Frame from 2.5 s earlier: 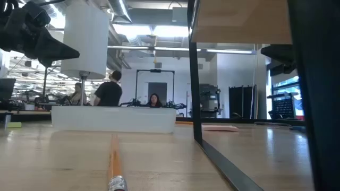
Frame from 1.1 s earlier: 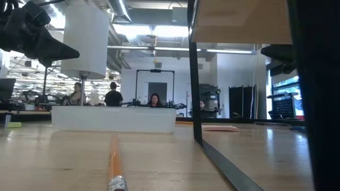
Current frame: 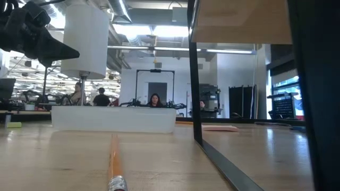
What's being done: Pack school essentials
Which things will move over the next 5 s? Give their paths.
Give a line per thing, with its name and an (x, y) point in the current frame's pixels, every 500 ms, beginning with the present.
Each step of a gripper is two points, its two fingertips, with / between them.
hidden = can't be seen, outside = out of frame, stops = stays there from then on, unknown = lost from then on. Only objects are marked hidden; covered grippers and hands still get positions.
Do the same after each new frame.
robot's left gripper: (79, 55)/(78, 54) (79, 55)/(79, 54) (82, 12)/(81, 11) outside (108, 9)/(109, 8) (116, 22)/(116, 21) stops
robot's right gripper: (253, 22)/(253, 22) (233, 31)/(233, 31) (228, 31)/(229, 33) (248, 39)/(254, 44) (262, 42)/(270, 46) (282, 72)/(295, 73) (288, 110)/(304, 112) (293, 118)/(311, 120) (294, 120)/(311, 121) (294, 133)/(312, 133) (296, 134)/(309, 135)

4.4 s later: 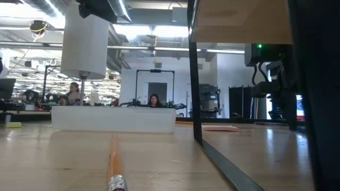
blue-handled scissors: (296, 128) (296, 128) (294, 128) (284, 126) (258, 114) (224, 97) (190, 80) (158, 72) (137, 77) (137, 91) (138, 98)
robot's left gripper: (116, 22)/(116, 21) (116, 22)/(116, 21) (116, 22)/(116, 21) (116, 22)/(116, 21) (116, 22)/(116, 21) (116, 22)/(116, 21) (115, 23)/(115, 22) (112, 26)/(112, 25) stops
robot's right gripper: (293, 131)/(311, 131) (295, 134)/(310, 135) (301, 135)/(304, 135) (299, 134)/(301, 134) (280, 124)/(282, 124) (244, 95)/(246, 95) (202, 81)/(203, 81) (165, 70)/(166, 71) (148, 82)/(150, 84) (152, 100)/(154, 101) (153, 104)/(154, 105)

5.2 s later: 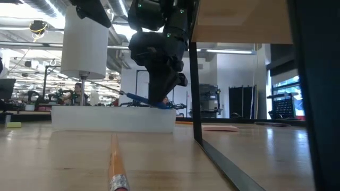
blue-handled scissors: (138, 99) (137, 104) (137, 107) hidden hidden hidden hidden hidden hidden hidden hidden
translucent plastic pencil box: (114, 119) (116, 119) (120, 119) (123, 119) stops
robot's left gripper: (110, 27)/(110, 26) (110, 27)/(110, 26) (110, 27)/(110, 26) (102, 23)/(102, 21) (95, 27)/(94, 26) (95, 27)/(94, 26) (94, 28)/(93, 27) (75, 28)/(74, 26) (14, 11)/(13, 8) outside outside
robot's right gripper: (153, 105)/(154, 105) (154, 115)/(155, 116) (153, 116)/(155, 117) (154, 125)/(156, 126) (154, 125)/(155, 126) (153, 125)/(156, 126) (151, 124)/(159, 126) (144, 102)/(151, 106) (133, 56)/(139, 63) (132, 24)/(132, 34) outside

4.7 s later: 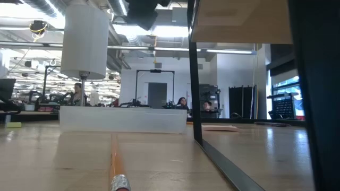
robot's right gripper: (132, 11)/(128, 23) outside outside/(112, 0) stops

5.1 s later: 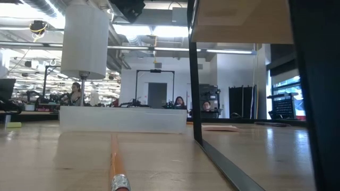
green and yellow crayon box: hidden hidden hidden hidden hidden hidden hidden (0, 59) (7, 51) (45, 59) (92, 65)
robot's left gripper: outside outside outside outside outside outside outside outside (10, 65)/(7, 56) (68, 73)/(63, 68) (111, 73)/(105, 69)
robot's right gripper: outside/(112, 0) outside outside outside outside outside outside outside outside outside outside/(169, 4)

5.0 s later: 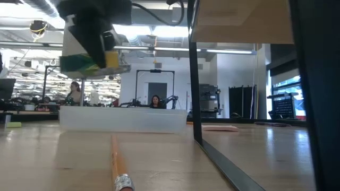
green and yellow crayon box: (92, 65) (99, 72) (105, 80) (104, 97) (103, 103) (101, 106) (98, 108) (97, 109) (98, 110) (97, 115) (97, 118)
robot's left gripper: (111, 73)/(105, 69) (125, 69)/(122, 63) (127, 85)/(118, 84) (126, 100)/(116, 104) (126, 106)/(115, 110) (122, 110)/(110, 115) (122, 110)/(110, 115) (121, 112)/(109, 117) (122, 113)/(110, 117) (120, 119)/(108, 123) (122, 118)/(107, 124)
robot's right gripper: outside/(169, 4) outside/(165, 1) outside outside outside stops

